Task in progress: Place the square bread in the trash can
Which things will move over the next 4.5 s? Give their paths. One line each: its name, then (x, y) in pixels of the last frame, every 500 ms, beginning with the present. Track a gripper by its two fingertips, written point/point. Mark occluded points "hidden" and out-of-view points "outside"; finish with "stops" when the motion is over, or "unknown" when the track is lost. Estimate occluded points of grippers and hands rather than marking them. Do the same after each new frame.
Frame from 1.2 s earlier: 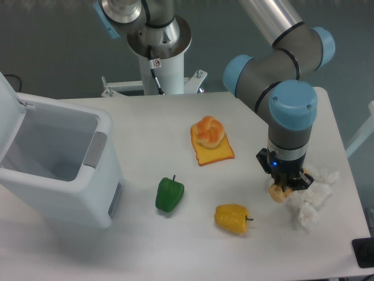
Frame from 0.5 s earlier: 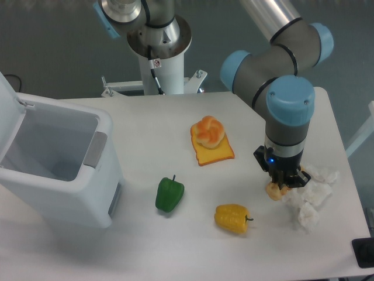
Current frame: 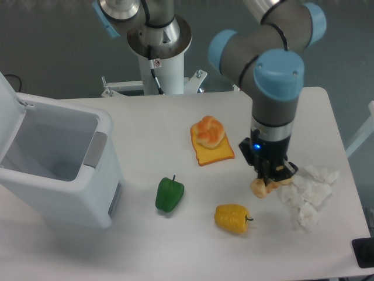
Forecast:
oblong golden bread piece: (271, 184) (222, 167) (164, 144) (111, 128) (65, 119) (47, 131) hidden hidden hidden hidden
gripper: (270, 185)/(263, 180) (220, 169)/(212, 165) (162, 145)/(153, 141) (104, 117)/(90, 111) (58, 115)/(37, 102) (44, 126)/(12, 103) (39, 130)/(8, 105) (38, 134)/(8, 109) (104, 138)/(68, 119) (207, 151)/(170, 137)

